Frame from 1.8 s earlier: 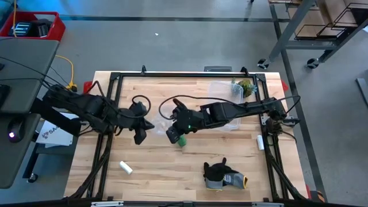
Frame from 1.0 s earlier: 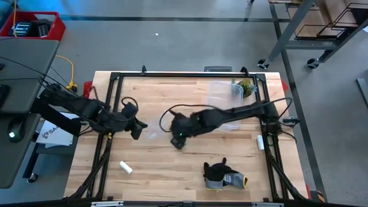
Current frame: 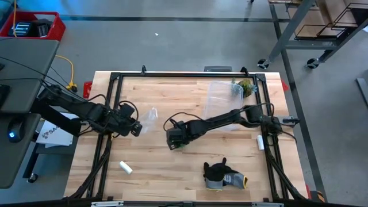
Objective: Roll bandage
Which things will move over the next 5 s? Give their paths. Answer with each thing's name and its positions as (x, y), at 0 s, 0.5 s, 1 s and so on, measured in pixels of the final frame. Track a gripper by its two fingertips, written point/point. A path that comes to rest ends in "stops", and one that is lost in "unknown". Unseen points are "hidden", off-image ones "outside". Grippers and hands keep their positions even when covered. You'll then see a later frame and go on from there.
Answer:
green bandage roll: (181, 140) hidden (172, 131) (175, 128) (173, 127) (170, 136) (175, 147) (174, 142) (178, 137) (180, 134) (180, 131)
clear plastic zip bag: (147, 122) (154, 124) (162, 120) (167, 106) (159, 118) (168, 138) (174, 133) (169, 120) (177, 123) (182, 122) (184, 121)
robot's left gripper: (139, 122)/(139, 122) (144, 124)/(144, 124) (163, 116)/(163, 116) (165, 117)/(165, 117) (170, 130)/(170, 130) (171, 139)/(171, 139) (169, 125)/(169, 125) (159, 111)/(159, 112) (170, 118)/(170, 118) (175, 120)/(175, 120) (183, 125)/(183, 125)
robot's right gripper: (177, 142)/(185, 139) (184, 142)/(185, 141) (174, 143)/(175, 142) (176, 140)/(176, 140) (170, 140)/(171, 140) (171, 152)/(172, 152) (179, 159)/(180, 159) (176, 154)/(177, 153) (181, 150)/(181, 149) (182, 148)/(182, 148) (179, 145)/(180, 144)

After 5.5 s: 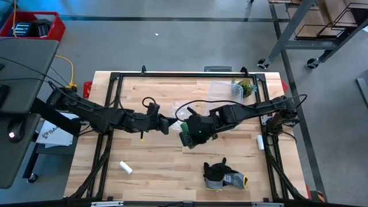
green bandage roll: (186, 131) (185, 132) (182, 137) (180, 144) (177, 151) (183, 135) (183, 129) (185, 128) (189, 127) (192, 126) (188, 122)
clear plastic zip bag: (183, 116) (183, 115) (181, 123) (180, 135) (180, 147) (184, 132) (183, 127) (186, 125) (189, 123) (193, 121) (189, 118)
robot's left gripper: (177, 119)/(177, 119) (181, 123)/(181, 123) (178, 143)/(178, 143) (173, 150)/(173, 150) (175, 148)/(175, 148) (181, 130)/(181, 130) (181, 121)/(181, 121) (183, 117)/(183, 117) (185, 113)/(185, 113) (181, 118)/(181, 118) (167, 114)/(166, 117)
robot's right gripper: (188, 145)/(189, 144) (182, 141)/(183, 141) (180, 142)/(181, 141) (174, 145)/(178, 145) (175, 149)/(181, 150) (187, 139)/(191, 138) (189, 120)/(194, 115) (185, 121)/(189, 115) (193, 117)/(193, 117) (195, 118)/(195, 118) (195, 114)/(195, 114)

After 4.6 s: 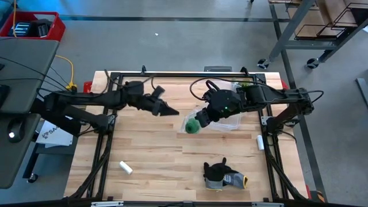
green bandage roll: (193, 126) (187, 121) (181, 117) (179, 115) (179, 116) (181, 119) (181, 119) (181, 117) (179, 118) (178, 120) (175, 117)
clear plastic zip bag: (193, 120) (188, 118) (183, 115) (181, 113) (180, 114) (182, 117) (182, 116) (183, 116) (182, 117) (181, 118) (177, 115)
robot's left gripper: (179, 114)/(179, 115) (166, 115)/(165, 120) (164, 113)/(164, 120) (170, 114)/(171, 121) (169, 111)/(171, 117) (168, 112)/(169, 118) (170, 115)/(171, 121) (171, 111)/(173, 116) (163, 109)/(165, 112) (162, 119)/(162, 120) (151, 123)/(151, 128)
robot's right gripper: (196, 118)/(196, 118) (193, 114)/(193, 114) (183, 110)/(183, 110) (183, 109)/(183, 109) (184, 113)/(184, 113) (186, 114)/(186, 114) (185, 113)/(185, 113) (181, 112)/(181, 112) (186, 116)/(186, 116) (182, 115)/(182, 115) (180, 112)/(182, 112)

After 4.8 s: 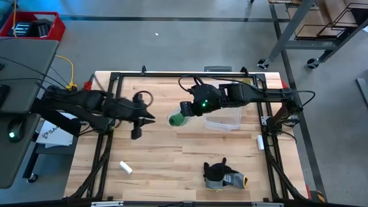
green bandage roll: (177, 120) (171, 112) (164, 106) (162, 109) (162, 111) (162, 110) (155, 111) (145, 113) (131, 112) (134, 112) (141, 112)
clear plastic zip bag: (179, 117) (173, 110) (166, 105) (164, 107) (163, 108) (162, 108) (155, 109) (145, 111) (131, 108) (133, 108) (139, 108)
robot's left gripper: (155, 118)/(155, 121) (155, 130)/(156, 136) (151, 105)/(155, 113) (155, 108)/(158, 117) (153, 108)/(155, 117) (155, 108)/(157, 117) (146, 114)/(146, 114) (138, 115)/(138, 115) (119, 105)/(119, 105) (126, 108)/(126, 108) (130, 111)/(130, 111)
robot's right gripper: (181, 113)/(182, 113) (181, 109)/(181, 109) (171, 101)/(171, 101) (168, 103)/(168, 103) (166, 102)/(166, 102) (166, 102)/(166, 102) (166, 100)/(166, 100) (169, 101)/(170, 98) (158, 108)/(160, 101) (149, 107)/(148, 100) (149, 104)/(149, 101)

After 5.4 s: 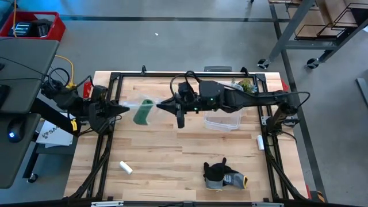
green bandage roll: (143, 112) (144, 117) (120, 124) (112, 126) (113, 125) (115, 125) (116, 122) (115, 120) (112, 122) (113, 125) (116, 127)
clear plastic zip bag: (143, 110) (147, 116) (119, 119) (109, 120) (111, 120) (113, 121) (114, 117) (114, 115) (111, 116) (110, 118) (114, 122)
robot's left gripper: (130, 110)/(130, 110) (131, 117)/(131, 117) (115, 125)/(115, 125) (100, 115)/(100, 115) (104, 117)/(104, 117) (108, 117)/(108, 117) (106, 110)/(106, 110) (103, 110)/(103, 110) (108, 118)/(108, 118) (100, 113)/(100, 113) (106, 117)/(106, 117)
robot's right gripper: (156, 106)/(156, 106) (164, 108)/(164, 108) (161, 122)/(162, 113) (147, 121)/(146, 111) (143, 118)/(141, 109) (143, 115)/(141, 110) (143, 120)/(141, 115) (143, 118)/(141, 112) (143, 115)/(141, 109) stops

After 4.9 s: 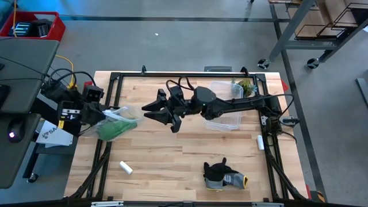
green bandage roll: (117, 128) (118, 126) (123, 128) (132, 128) (141, 126) (150, 121) (157, 117) (157, 116) (155, 116) (153, 117) (151, 116)
clear plastic zip bag: (114, 123) (116, 121) (121, 124) (129, 125) (139, 124) (145, 119) (152, 115) (153, 114) (151, 114) (149, 115) (147, 114)
robot's left gripper: (106, 118)/(106, 118) (108, 116)/(108, 116) (110, 118)/(110, 118) (118, 130)/(118, 130) (124, 128)/(124, 128) (133, 122)/(133, 123) (131, 114)/(130, 121) (132, 105)/(131, 114) (135, 104)/(135, 114) (135, 109)/(135, 110) (129, 113)/(129, 113)
robot's right gripper: (145, 114)/(142, 109) (145, 117)/(143, 111) (146, 117)/(144, 113) (146, 118)/(146, 118) (154, 112)/(154, 112) (157, 111)/(157, 111) (164, 107)/(164, 107) (162, 106)/(162, 106) (161, 106)/(161, 106) (161, 107)/(161, 107) (164, 108)/(164, 108)

